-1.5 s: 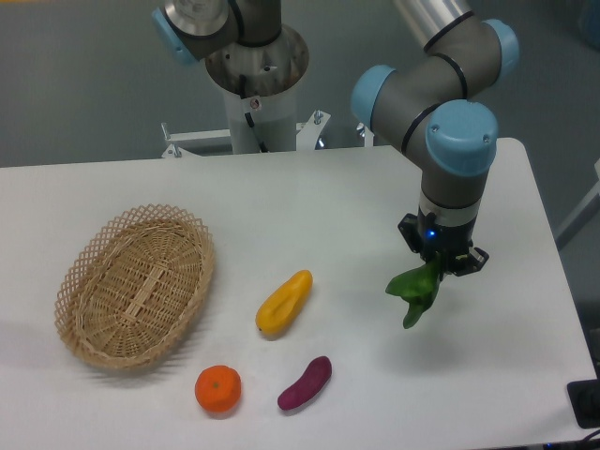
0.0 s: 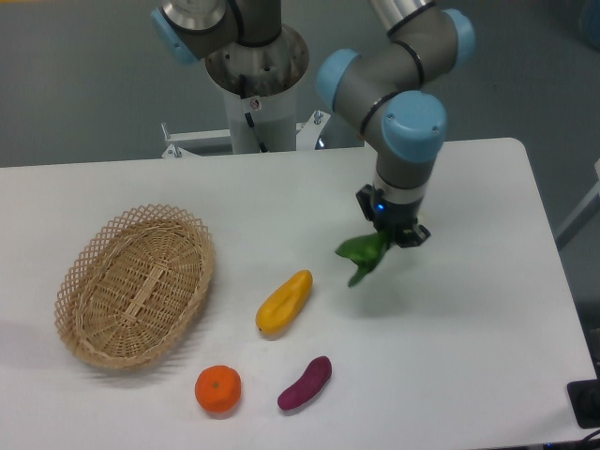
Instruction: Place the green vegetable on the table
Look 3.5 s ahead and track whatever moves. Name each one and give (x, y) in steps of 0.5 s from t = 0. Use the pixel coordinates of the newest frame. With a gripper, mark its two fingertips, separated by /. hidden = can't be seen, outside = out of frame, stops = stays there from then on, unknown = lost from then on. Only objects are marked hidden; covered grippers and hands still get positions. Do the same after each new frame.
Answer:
green bok choy: (376, 247) (335, 222) (292, 208) (274, 230) (275, 242) stops
gripper: (393, 244)/(384, 237) (352, 216)/(345, 207) (306, 213)/(297, 196) (307, 221)/(286, 182) (326, 236)/(301, 199) (378, 259)/(344, 224) (442, 276)/(398, 245) (474, 286)/(426, 255)

